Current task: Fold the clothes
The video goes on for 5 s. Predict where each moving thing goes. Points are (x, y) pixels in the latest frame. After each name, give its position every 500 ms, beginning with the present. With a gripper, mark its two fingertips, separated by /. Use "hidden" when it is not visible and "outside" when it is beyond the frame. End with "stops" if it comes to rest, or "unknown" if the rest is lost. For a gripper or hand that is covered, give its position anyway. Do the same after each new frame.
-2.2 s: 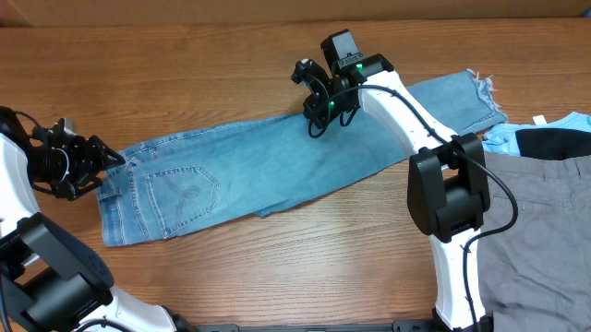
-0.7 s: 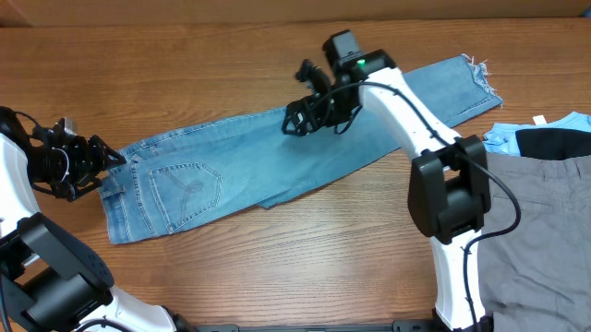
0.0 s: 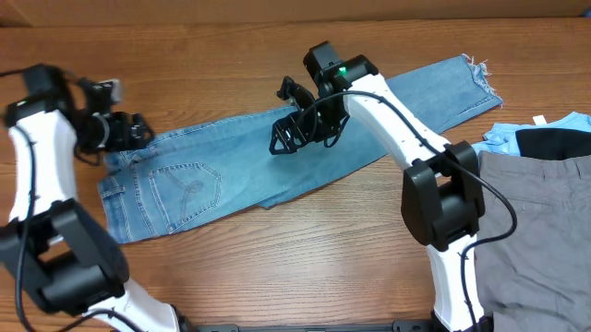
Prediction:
blue denim jeans: (290, 152) (290, 152) (287, 150) (283, 148) (279, 145) (269, 140) (259, 136) (256, 136) stops
robot's left gripper: (127, 139)/(160, 136) (183, 128)/(207, 135) (191, 142)/(210, 150) (202, 153)/(202, 154) (188, 120)/(189, 120) (178, 107)/(178, 108) (169, 123)/(170, 123) (169, 123)/(169, 123) (171, 123)/(171, 123) (169, 108)/(169, 108) (169, 108)/(170, 108)
robot's right gripper: (273, 151)/(301, 139) (316, 127)/(356, 128) (335, 121)/(375, 126) (335, 121)/(375, 126) (340, 127)/(380, 135) (339, 142)/(378, 151) (338, 142)/(377, 151) (379, 130)/(395, 139) (412, 86)/(418, 92) (414, 100)/(415, 102) (435, 109)/(435, 109)

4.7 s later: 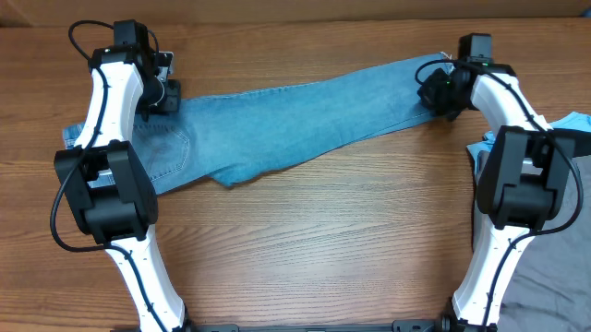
robot's left gripper: (169, 108)/(169, 108) (169, 108)/(170, 108) (167, 95)/(167, 95) (160, 97)/(172, 97) (146, 103)/(167, 102) (151, 136)/(157, 135) (147, 144)/(151, 143) stops
robot's right gripper: (423, 102)/(423, 102) (437, 113)/(437, 113) (439, 115)/(439, 115) (439, 116)/(439, 116) (436, 121)/(436, 121) (435, 105)/(446, 114) (458, 70)/(473, 82) (444, 90)/(461, 104) (449, 89)/(449, 89) (464, 94)/(464, 95) (444, 90)/(458, 102)

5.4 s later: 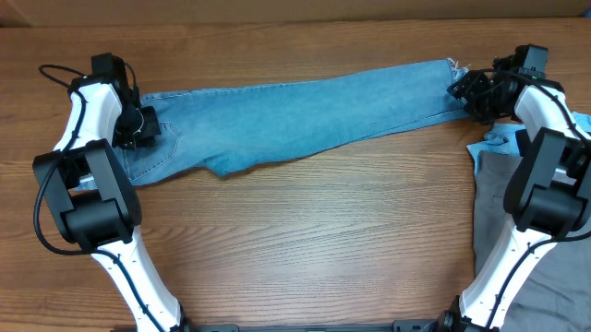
robot's left gripper: (144, 144)/(151, 142) (144, 144)/(151, 142) (144, 144)/(151, 142) (144, 144)/(151, 141) (144, 144)/(151, 141) (144, 144)/(151, 142) (144, 144)/(151, 142) (144, 144)/(152, 142) (143, 144)/(152, 142) (143, 145)/(153, 142) (140, 146)/(167, 137)
robot's right gripper: (449, 92)/(465, 107) (456, 94)/(456, 94) (457, 90)/(468, 101) (451, 94)/(460, 103) (449, 96)/(449, 96) (450, 93)/(465, 105) (450, 93)/(459, 100) (453, 98)/(461, 104) (459, 102)/(460, 102) (466, 95)/(466, 95) (482, 99)/(482, 100)

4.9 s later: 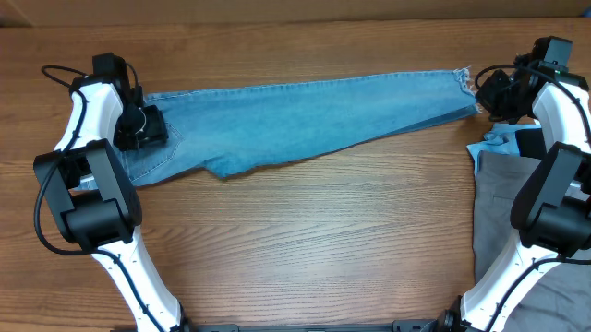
blue denim jeans: (257, 127) (249, 137) (248, 139) (248, 139) (248, 139) (248, 139) (247, 140) (248, 145) stops
robot's left gripper: (140, 146)/(165, 138) (130, 165)/(168, 153) (120, 161)/(160, 150) (121, 147)/(161, 135) (132, 131)/(168, 116) (130, 124)/(166, 109) (129, 123)/(166, 109) (125, 126)/(163, 113) stops
robot's right gripper: (481, 100)/(481, 100) (498, 95)/(498, 95) (472, 84)/(478, 87) (438, 100)/(443, 103) (438, 86)/(452, 96) (450, 86)/(466, 97) (437, 108)/(437, 108) (452, 119)/(453, 120) (433, 97)/(455, 106) (437, 96)/(451, 102) (442, 106)/(444, 107)

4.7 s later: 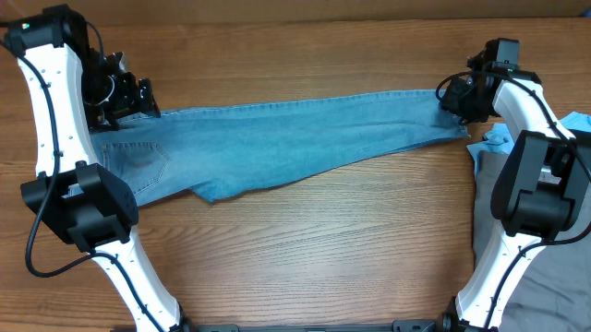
blue denim jeans: (248, 148) (253, 145) (258, 141) (258, 141) (255, 144) (253, 147) (257, 146) stops
robot's left gripper: (121, 128)/(160, 114) (121, 128)/(160, 114) (121, 128)/(160, 114) (121, 126)/(160, 113) (121, 126)/(160, 113) (120, 126)/(160, 113) (120, 126)/(160, 112) (120, 126)/(160, 112) (120, 126)/(160, 112) (99, 133)/(138, 115) (66, 126)/(112, 103)
robot's right gripper: (440, 103)/(454, 108) (439, 105)/(439, 105) (442, 56)/(442, 56) (460, 64)/(460, 64) (448, 91)/(448, 91) (454, 87)/(454, 87) (475, 79)/(475, 80) (466, 87)/(482, 96) (472, 93)/(495, 105) (459, 100)/(479, 110) (452, 114)/(462, 119)

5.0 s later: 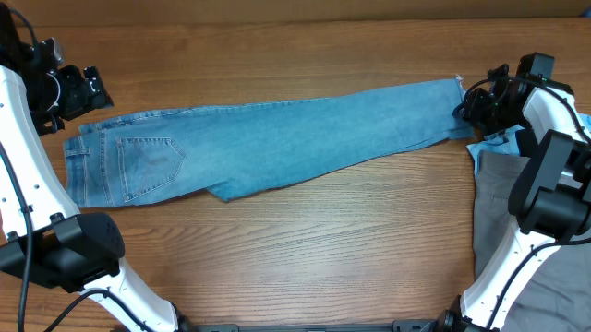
blue denim jeans: (261, 146) (261, 146) (261, 146) (261, 146) (261, 145) (288, 142) (323, 137) (333, 136) (304, 140) (288, 143) (280, 146)
robot's left gripper: (66, 126)/(112, 103) (66, 126)/(112, 103) (66, 126)/(112, 103) (66, 126)/(112, 103) (66, 126)/(112, 103) (66, 126)/(112, 103) (62, 125)/(111, 102) (59, 123)/(109, 99) (39, 128)/(89, 100) stops
robot's right gripper: (452, 114)/(462, 119) (444, 111)/(460, 120) (455, 116)/(470, 124) (481, 115)/(493, 126) (448, 120)/(457, 124) (471, 120)/(471, 120) (564, 73)/(564, 73) (434, 54)/(434, 54) (314, 89)/(314, 89) (230, 131)/(230, 131) (206, 150)/(206, 150)

